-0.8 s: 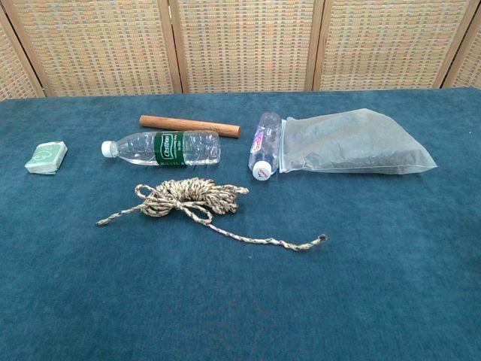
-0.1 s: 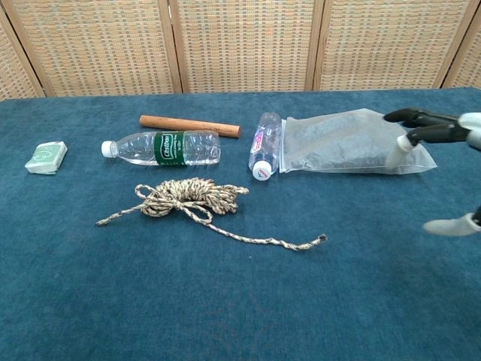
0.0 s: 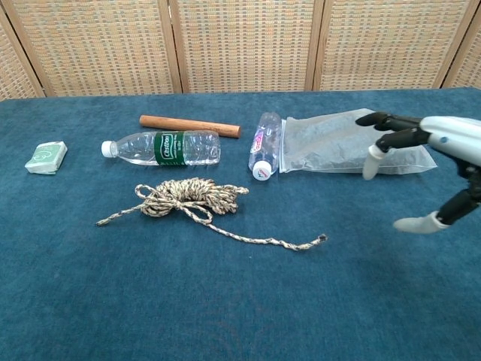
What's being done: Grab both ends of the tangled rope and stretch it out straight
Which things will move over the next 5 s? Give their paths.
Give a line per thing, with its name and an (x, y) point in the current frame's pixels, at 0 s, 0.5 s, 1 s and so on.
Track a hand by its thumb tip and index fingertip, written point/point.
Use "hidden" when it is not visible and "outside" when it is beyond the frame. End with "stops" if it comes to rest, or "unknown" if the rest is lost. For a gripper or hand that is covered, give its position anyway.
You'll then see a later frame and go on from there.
left robot hand: outside outside outside outside outside (28, 214)/(44, 176) (59, 216)/(70, 190) (93, 222)/(99, 206) (105, 223)/(109, 214) (109, 221)/(112, 218) (109, 220)/(111, 216)
right robot hand: (395, 224)/(368, 178) (318, 243)/(303, 216) (291, 252)/(281, 235) (288, 250)/(282, 240) (286, 248)/(283, 243) (283, 245)/(282, 240) (283, 243)/(281, 239) stops

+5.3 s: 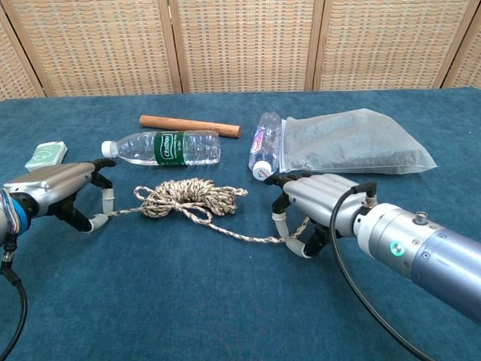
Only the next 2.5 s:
beige braided rope bundle: (194, 202) (192, 195) (192, 176) (187, 184) (190, 192) (192, 202)
left robot hand: (107, 217)/(108, 213) (53, 173)/(55, 168) (6, 154)/(8, 150) outside (2, 111)/(0, 49) outside
right robot hand: (287, 241)/(285, 237) (325, 205)/(323, 200) (392, 179)/(390, 175) (415, 185)/(405, 166) (427, 178)/(399, 103) (463, 86)/(470, 19)

